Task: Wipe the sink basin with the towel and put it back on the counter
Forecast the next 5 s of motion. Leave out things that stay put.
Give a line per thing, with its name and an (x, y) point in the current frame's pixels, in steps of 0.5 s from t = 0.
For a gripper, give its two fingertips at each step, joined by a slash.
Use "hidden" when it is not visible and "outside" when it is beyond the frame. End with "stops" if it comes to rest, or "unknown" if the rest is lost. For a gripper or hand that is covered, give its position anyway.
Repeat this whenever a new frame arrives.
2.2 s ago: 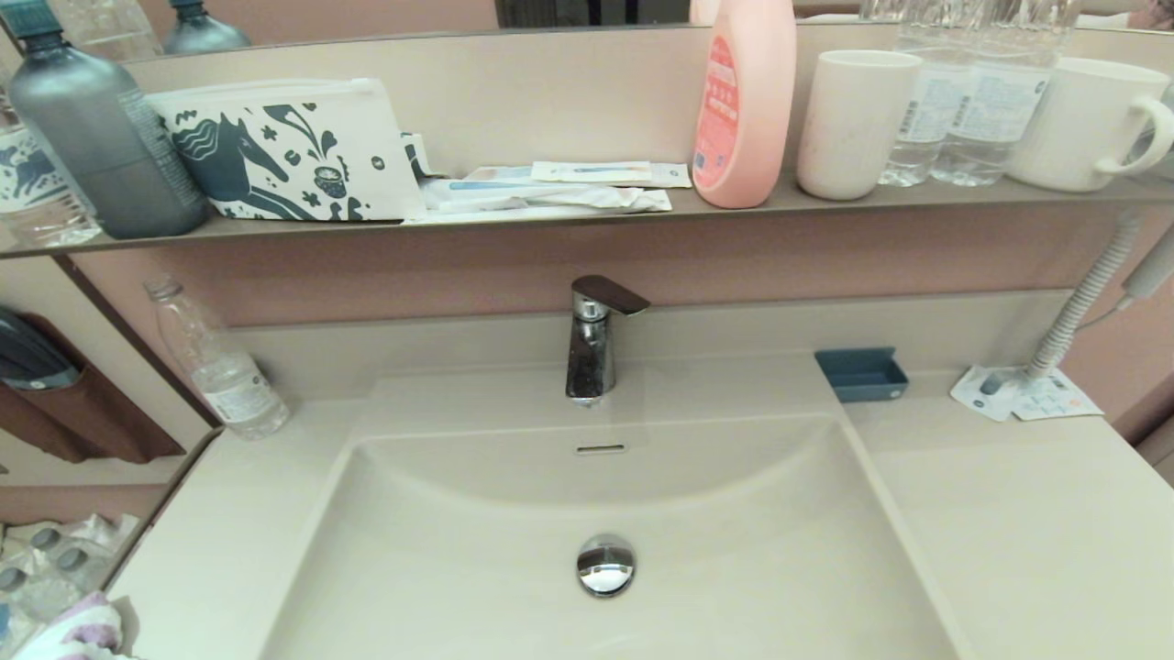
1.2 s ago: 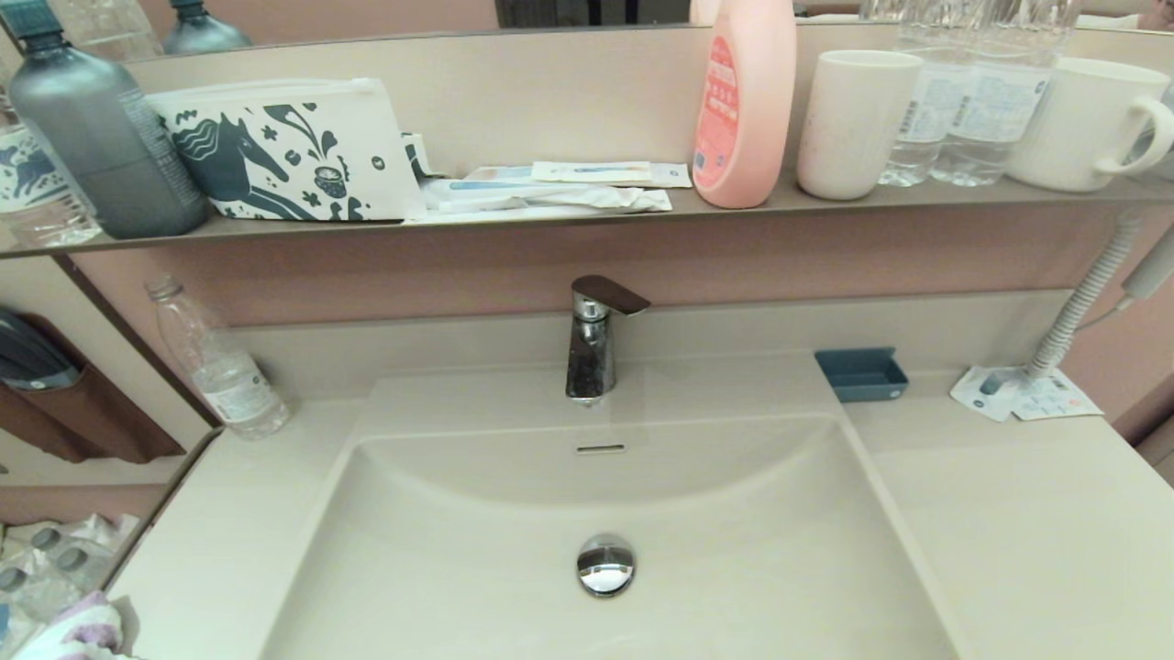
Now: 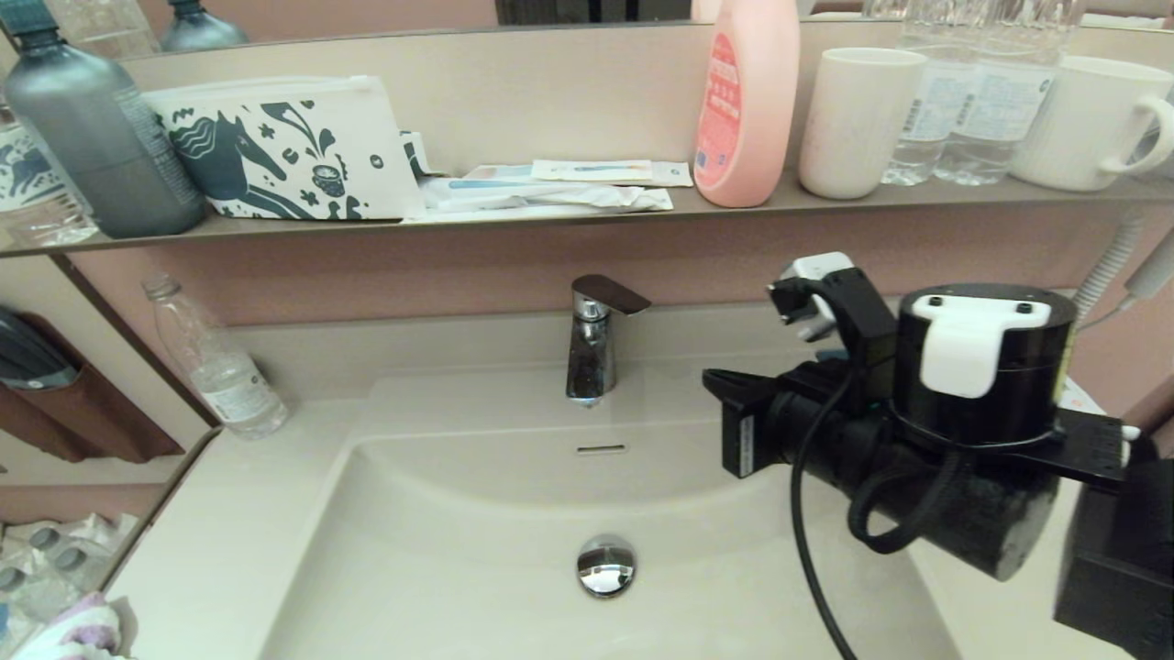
robot's right gripper: (694, 371)/(696, 370) (614, 342)/(616, 341) (596, 313)/(598, 312) (597, 283)/(598, 283) (606, 283)/(608, 283) (630, 307)/(631, 307) (624, 287)/(625, 287) (607, 236)/(609, 236) (586, 263)/(588, 263) (598, 303)/(599, 303) (608, 312)/(609, 312)

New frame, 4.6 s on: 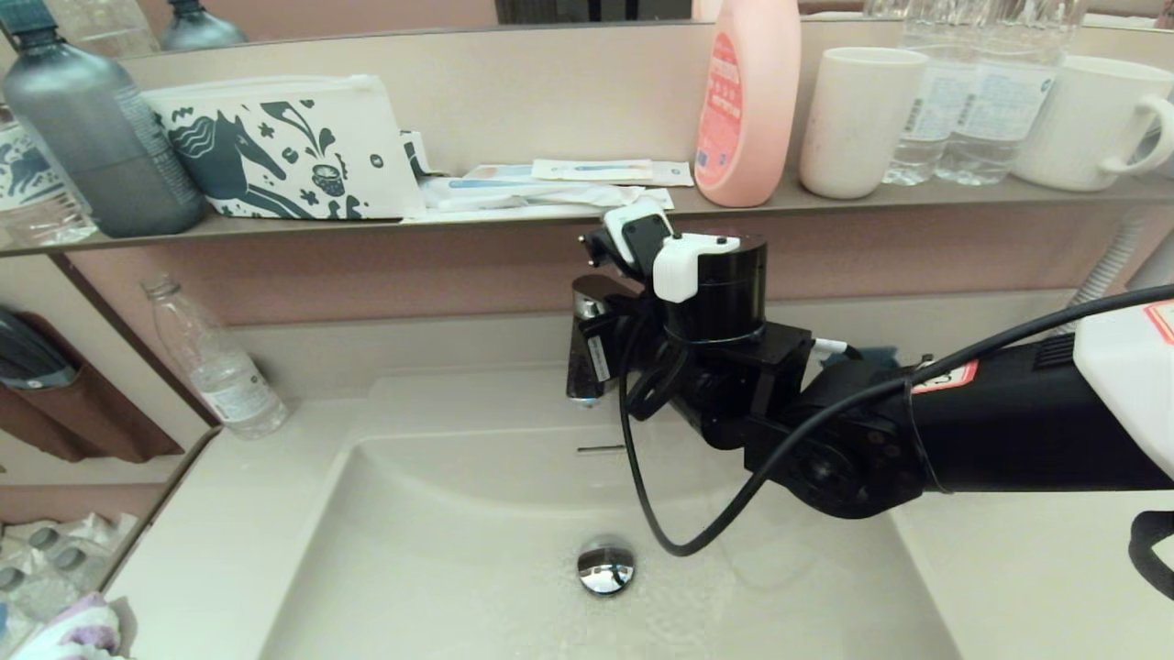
robot's right gripper: (599, 304)/(601, 303) (618, 320)/(619, 319) (819, 304)/(821, 303) outside outside outside outside outside stops

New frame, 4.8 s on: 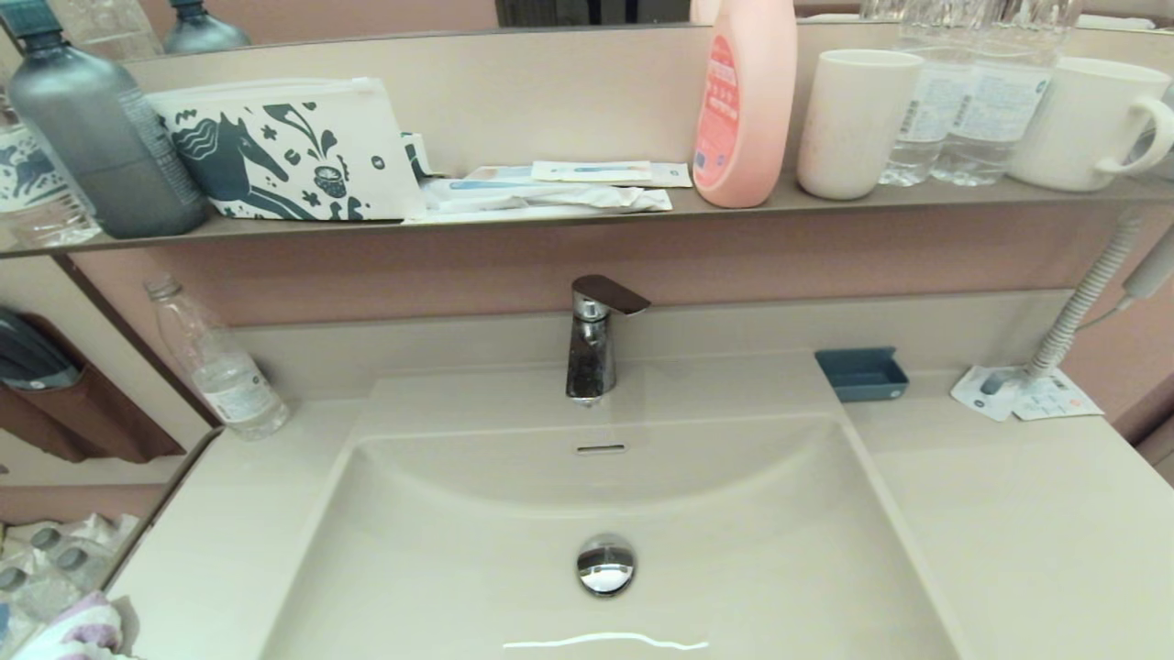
robot's left gripper: outside (80, 651)/(83, 651) (36, 657)/(39, 657) outside outside outside outside outside outside outside outside

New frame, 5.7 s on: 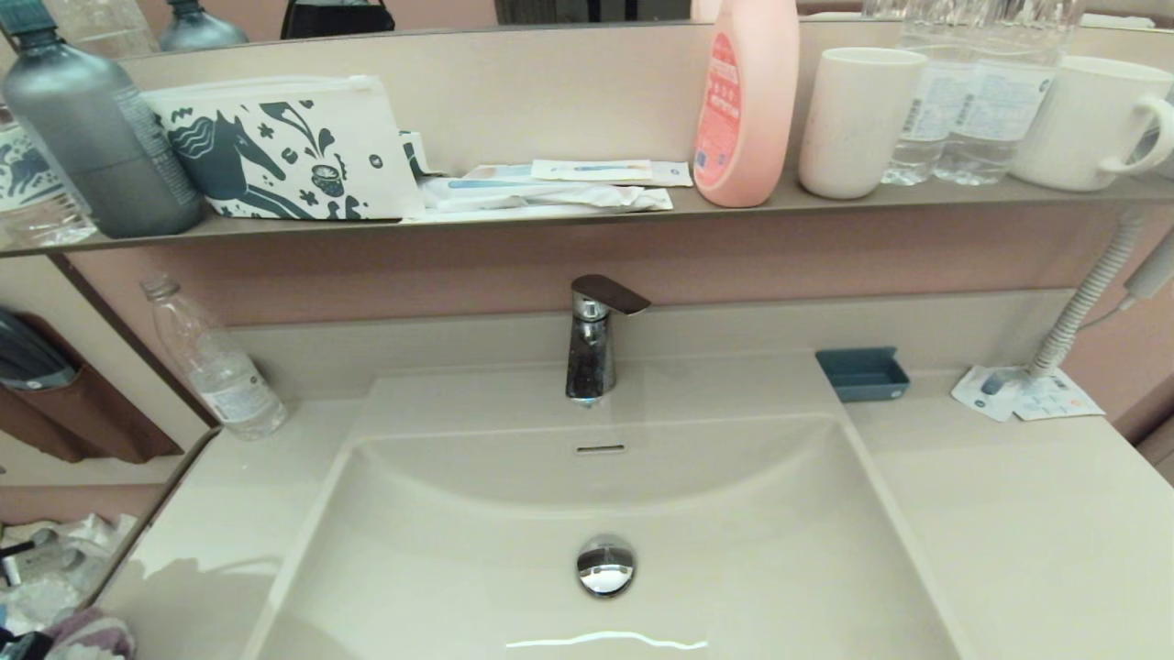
purple and white striped towel: (77, 647) (43, 644) (44, 652) (98, 644) (190, 626) (290, 606) (391, 587) (386, 545) (382, 503) (386, 508) (397, 544)
robot's left gripper: outside outside outside outside (96, 640)/(100, 642) (343, 533)/(349, 532) (376, 554)/(382, 554) (366, 409)/(372, 409) (373, 373)/(378, 373) (339, 506)/(344, 507) (408, 493)/(412, 494)

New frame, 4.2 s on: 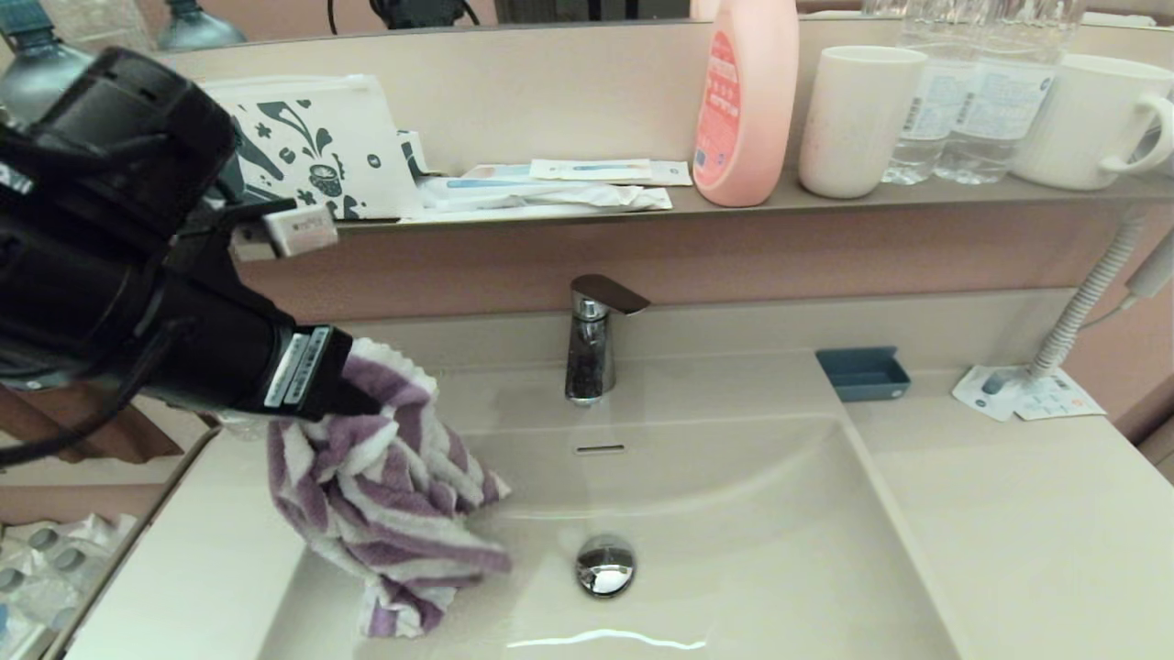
purple and white striped towel: (380, 486) (391, 522) (401, 558) (406, 582) (431, 586) (474, 585) (521, 583) (546, 582) (573, 583) (597, 594) (622, 600)
robot's left gripper: (364, 416)/(369, 416) (361, 521)/(365, 522) (424, 490)/(428, 490) (451, 524)/(454, 524) (469, 531)/(472, 531) (541, 538)/(545, 539) (602, 522)/(606, 522) (643, 510)/(647, 511) (682, 510)/(686, 510) (713, 555)/(718, 556) (732, 568)/(737, 567)

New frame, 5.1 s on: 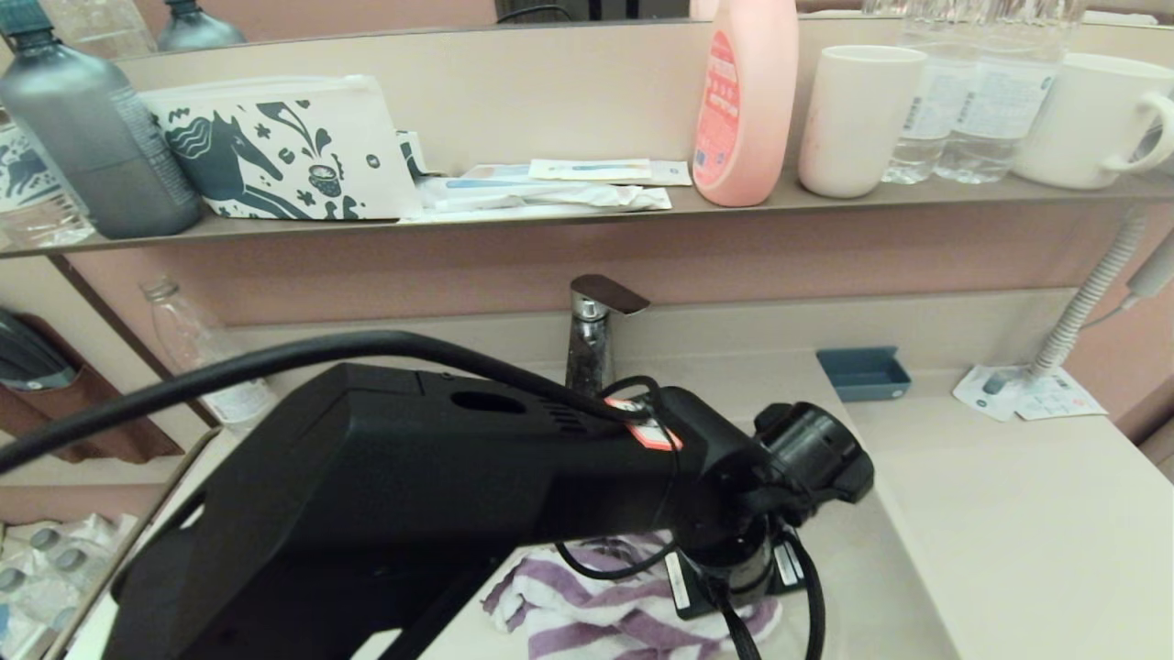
purple and white striped towel: (629, 601) (641, 627) (620, 622) (623, 640) (625, 631) (590, 614) (534, 613) (495, 595) (489, 572) (507, 564) (516, 566)
robot's left gripper: (746, 592)/(751, 591) outside outside outside outside outside outside (413, 630)/(417, 631) (454, 556)/(457, 557) (494, 542)/(498, 542) (550, 527)/(553, 527)

